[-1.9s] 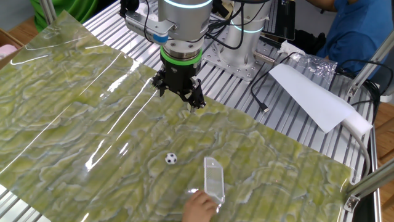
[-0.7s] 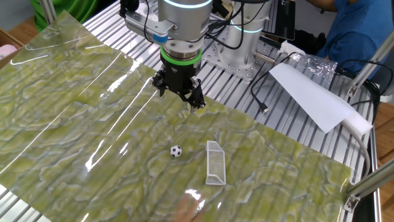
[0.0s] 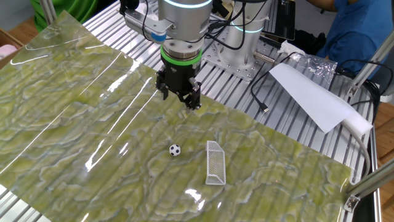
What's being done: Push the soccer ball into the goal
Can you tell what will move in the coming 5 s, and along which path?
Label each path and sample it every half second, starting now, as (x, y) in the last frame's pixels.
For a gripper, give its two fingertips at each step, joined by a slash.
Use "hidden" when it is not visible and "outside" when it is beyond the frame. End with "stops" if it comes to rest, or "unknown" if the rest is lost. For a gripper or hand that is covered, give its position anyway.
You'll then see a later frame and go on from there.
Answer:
gripper: (189, 113)/(165, 97) (181, 114)/(173, 107) (177, 116)/(176, 115) (178, 115)/(177, 114) (177, 115)/(177, 114) (178, 115)/(177, 114) (185, 121)/(185, 121) (192, 126)/(192, 126) (192, 126)/(192, 126) (192, 126)/(192, 126) (180, 118)/(180, 118)

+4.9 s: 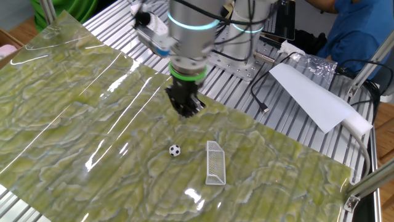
gripper: (183, 121)/(183, 121) (171, 115)/(171, 115) (168, 121)/(168, 121) (163, 130)/(163, 130) (166, 135)/(166, 135) (164, 141)/(164, 141) (160, 143)/(160, 143) stops

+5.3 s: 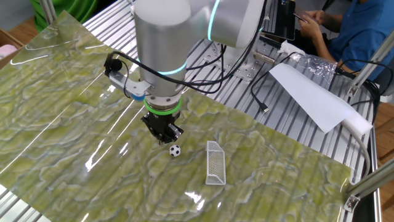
small black and white soccer ball: (175, 150) (175, 151) (177, 153) (177, 153) (177, 153) (177, 153) (177, 153) (180, 154) (191, 154) (196, 152) (199, 148)
gripper: (162, 144)/(162, 144) (162, 144)/(162, 144) (162, 143)/(162, 143) (163, 141)/(163, 141) (163, 144)/(163, 144) (168, 150)/(168, 150) (168, 150)/(168, 150) (171, 150)/(171, 150) (176, 150)/(176, 150) (180, 151)/(180, 151) (188, 149)/(188, 149)

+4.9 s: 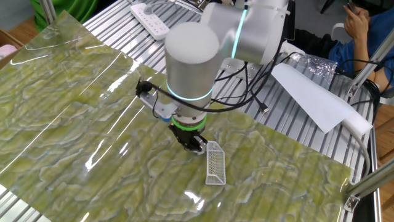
small black and white soccer ball: (199, 149) (199, 147) (199, 144) (198, 141) stops
gripper: (188, 149)/(188, 149) (189, 149)/(189, 149) (190, 146)/(190, 146) (187, 140)/(187, 140) (187, 135)/(187, 135) (186, 130)/(186, 130) (189, 128)/(189, 128) (199, 123)/(199, 123) (202, 123)/(202, 123) (202, 129)/(202, 129) (202, 131)/(202, 131)

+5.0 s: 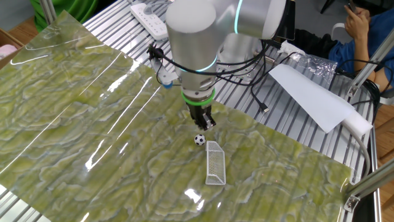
small black and white soccer ball: (200, 140) (200, 141) (200, 143) (199, 147) (197, 148) (191, 148) (191, 148) (192, 148) (194, 148) (195, 154) (196, 160)
gripper: (202, 131)/(202, 131) (201, 131)/(201, 131) (201, 135)/(201, 135) (201, 138)/(201, 138) (202, 140)/(202, 140) (202, 142)/(202, 142) (201, 138)/(201, 138) (198, 136)/(198, 136) (194, 138)/(194, 138) (195, 142)/(195, 142) (190, 143)/(190, 143)

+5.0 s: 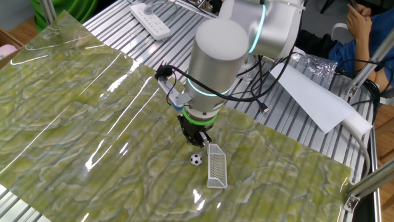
small black and white soccer ball: (196, 160) (193, 160) (189, 157) (182, 154) (183, 154) (184, 154) (184, 154) (184, 154) (187, 155) (189, 155) (191, 156)
gripper: (191, 143)/(191, 143) (191, 145)/(191, 145) (194, 149)/(194, 149) (191, 149)/(191, 149) (188, 144)/(188, 144) (185, 145)/(185, 145) (184, 144)/(184, 144) (177, 145)/(177, 145) (178, 150)/(178, 150) (181, 151)/(181, 151) (187, 151)/(187, 151)

